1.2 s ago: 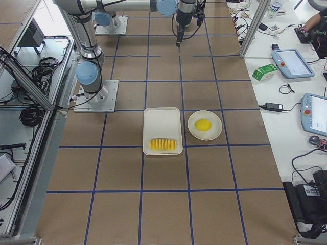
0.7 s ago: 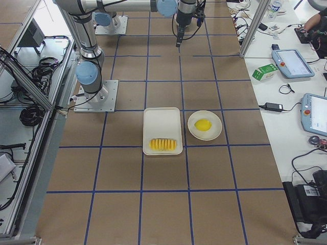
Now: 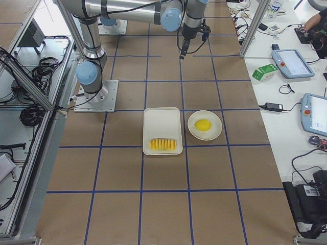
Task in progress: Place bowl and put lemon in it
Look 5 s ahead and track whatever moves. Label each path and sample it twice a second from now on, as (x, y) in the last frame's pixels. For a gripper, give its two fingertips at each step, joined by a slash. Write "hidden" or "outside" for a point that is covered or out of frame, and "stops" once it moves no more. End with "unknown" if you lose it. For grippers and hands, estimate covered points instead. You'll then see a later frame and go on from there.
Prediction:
yellow lemon: (203, 125) (203, 125) (203, 125) (203, 125) (204, 124) (204, 123) (205, 121) (206, 113) (206, 92) (199, 65) (191, 53)
white bowl: hidden hidden (184, 20) (185, 21) (185, 26) (183, 35) (182, 43) (181, 49) stops
robot's left gripper: outside/(182, 3) (182, 10)/(183, 16) (182, 13)/(183, 18) (184, 17)/(184, 17) (186, 21)/(186, 21) (186, 35)/(186, 35) (181, 42)/(181, 42) (179, 43)/(180, 44) (183, 31)/(183, 36) (181, 3)/(183, 9) outside
robot's right gripper: (184, 48)/(181, 58) (194, 70)/(191, 81) (204, 97)/(202, 109) (208, 111)/(205, 122) (209, 119)/(205, 131) (208, 119)/(204, 131) (207, 120)/(204, 129) (210, 112)/(208, 121) (210, 89)/(208, 97) (200, 57)/(200, 64) (190, 41)/(190, 47)

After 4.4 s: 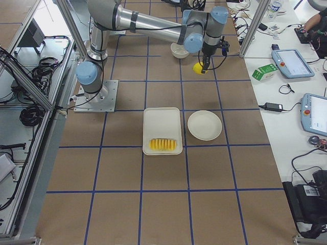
yellow lemon: (200, 68) (193, 56) (186, 43) (184, 43) (183, 45) (182, 48) (180, 49) stops
robot's left gripper: (182, 10)/(184, 15) outside stops
robot's right gripper: (203, 64)/(203, 71) (192, 43)/(192, 49) (187, 38)/(187, 44) (187, 41)/(185, 47) (185, 43)/(184, 49) (185, 44)/(184, 51) (183, 47)/(181, 53) (183, 46)/(182, 53) (185, 40)/(183, 49) (188, 38)/(187, 48) (181, 37)/(180, 48)

